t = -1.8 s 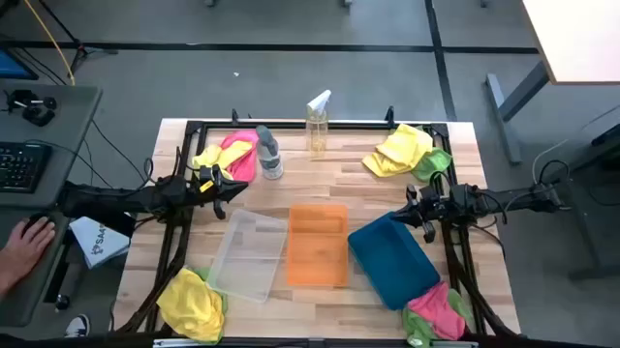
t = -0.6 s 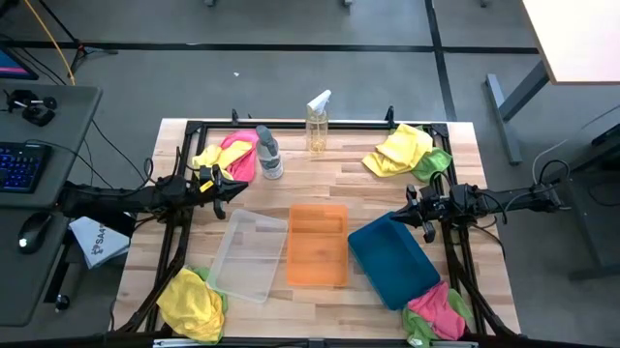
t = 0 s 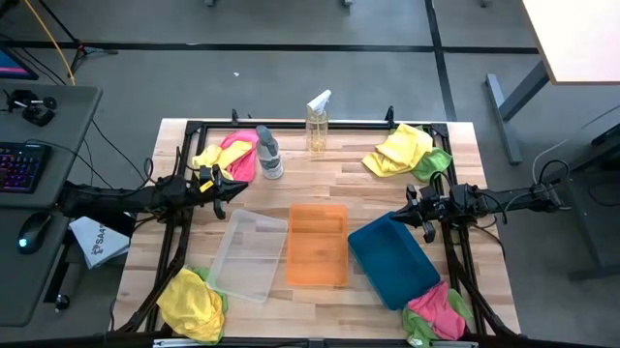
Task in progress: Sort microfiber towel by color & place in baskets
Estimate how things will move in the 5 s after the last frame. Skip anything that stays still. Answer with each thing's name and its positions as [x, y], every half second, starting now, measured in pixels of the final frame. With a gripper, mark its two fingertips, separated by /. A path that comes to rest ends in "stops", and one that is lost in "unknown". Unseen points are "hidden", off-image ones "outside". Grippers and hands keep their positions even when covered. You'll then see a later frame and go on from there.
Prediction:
robot's right gripper: [390, 217]/[390, 217] [390, 217]/[390, 217] [390, 217]/[390, 217] [390, 217]/[390, 217] [390, 217]/[390, 217] [390, 217]/[390, 217] [390, 217]/[390, 217] [390, 217]/[390, 217] [390, 217]/[390, 217] [396, 191]/[396, 191] [417, 134]/[417, 134]

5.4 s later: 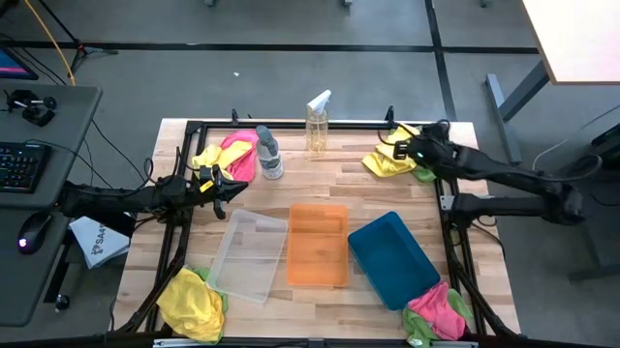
yellow microfiber towel: [398, 151] [398, 151] [396, 156] [389, 187] [384, 215] [386, 234] [389, 253] [390, 260] stops
robot's right gripper: [410, 141]/[413, 141] [408, 152]/[422, 158] [410, 159]/[411, 160] [394, 131]/[395, 131] [406, 214]/[406, 214] [398, 248]/[398, 248] [392, 269]/[392, 269] [395, 265]/[397, 261] [400, 254]/[406, 239] [368, 175]/[382, 169] [370, 163]/[383, 156]

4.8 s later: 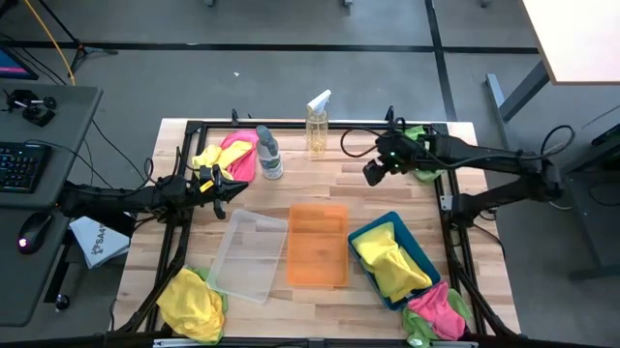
yellow microfiber towel: [220, 164] [220, 164] [220, 164] [220, 164] [220, 164] [218, 165] [215, 162] [231, 156] [295, 185] [363, 208] [389, 229]
robot's left gripper: [248, 185]/[248, 185] [234, 166]/[234, 166] [236, 149]/[236, 149] [204, 174]/[213, 179] [211, 165]/[216, 174] [212, 167]/[214, 177] [208, 169]/[208, 169] [213, 136]/[213, 136] [294, 170]/[294, 170] [366, 177]/[366, 177] [401, 219]/[401, 219]
robot's right gripper: [365, 167]/[377, 159] [381, 157]/[394, 150] [380, 155]/[394, 149] [380, 153]/[394, 146] [379, 154]/[393, 147] [379, 154]/[393, 147] [379, 154]/[393, 147] [368, 148]/[381, 140] [363, 150]/[371, 139] [396, 135]/[402, 124] [399, 137]/[405, 126]

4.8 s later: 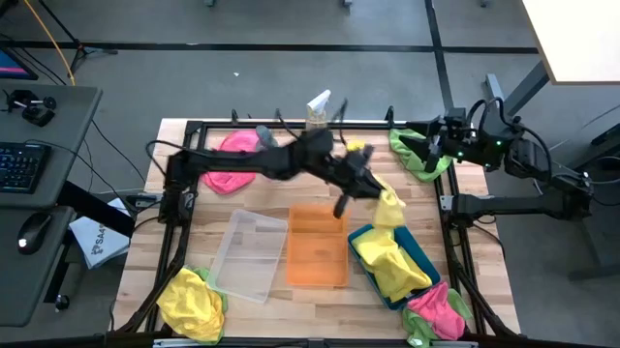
yellow microfiber towel: [387, 209] [392, 259] stops
yellow microfiber towel: [191, 305] [191, 305] [191, 305] [191, 305] [191, 305] [191, 305] [191, 306] [191, 308] [196, 309] [291, 255] [372, 231]
robot's left gripper: [391, 199]/[391, 199] [402, 250]/[402, 250] [385, 249]/[385, 250] [382, 237]/[381, 249] [303, 233]/[301, 249] [218, 274]/[217, 290] [194, 282]/[192, 298] [198, 278]/[198, 289] [191, 299]/[191, 299] [277, 224]/[277, 224] [374, 217]/[374, 217]
robot's right gripper: [399, 136]/[405, 125] [399, 135]/[405, 127] [392, 140]/[398, 133] [393, 142]/[398, 134] [396, 149]/[402, 140] [395, 153]/[402, 142] [395, 152]/[402, 142] [396, 151]/[403, 141] [396, 150]/[403, 141] [396, 148]/[403, 139] [404, 136]/[410, 127]

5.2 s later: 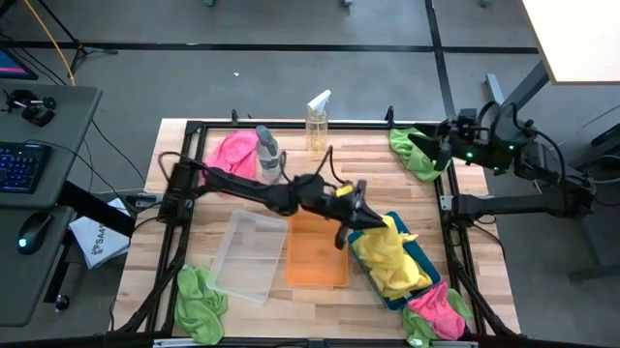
green microfiber towel: [420, 153] [420, 153] [420, 153] [420, 153] [420, 153] [420, 153] [410, 159] [348, 153] [294, 201] [259, 243] [252, 256]
robot's left gripper: [387, 226]/[387, 226] [388, 246]/[388, 246] [386, 247]/[385, 255] [366, 209]/[366, 223] [323, 162]/[327, 173] [283, 162]/[288, 170] [256, 139]/[256, 150] [245, 117]/[248, 130] [257, 107]/[260, 118] [257, 104]/[258, 113] [258, 114]/[257, 124]
robot's right gripper: [407, 135]/[413, 126] [408, 133]/[415, 125] [407, 136]/[414, 128] [407, 141]/[415, 135] [395, 164]/[410, 161] [406, 152]/[421, 152] [395, 168]/[403, 168] [356, 154]/[356, 154] [307, 206]/[307, 206] [268, 239]/[268, 239] [250, 258]/[252, 250]

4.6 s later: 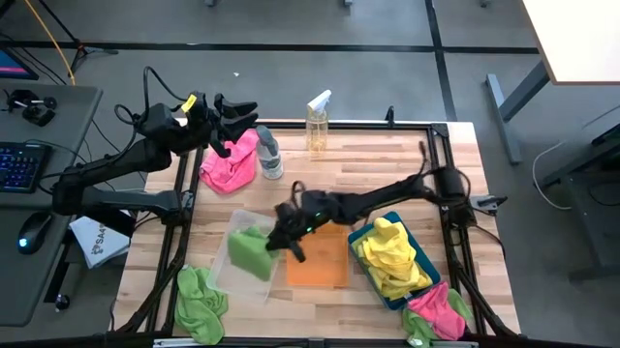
pink microfiber towel: [438, 310] [438, 310] [438, 310] [438, 310] [438, 310] [439, 312] [418, 306] [353, 268] [311, 233] [314, 238] [316, 243]
robot's left gripper: [257, 104]/[257, 113] [258, 120]/[255, 130] [245, 129]/[243, 141] [254, 135]/[252, 146] [267, 137]/[266, 147] [269, 143]/[268, 153] [269, 142]/[268, 152] [250, 122]/[243, 132] [226, 121]/[216, 132] [226, 124]/[217, 135] [235, 133]/[228, 143]
robot's right gripper: [260, 247]/[260, 247] [250, 258]/[254, 246] [281, 255]/[284, 235] [375, 280]/[384, 261] [429, 308]/[447, 298] [421, 306]/[436, 300] [425, 315]/[425, 315] [349, 249]/[349, 249] [341, 239]/[341, 239] [314, 226]/[314, 226] [315, 236]/[315, 236]

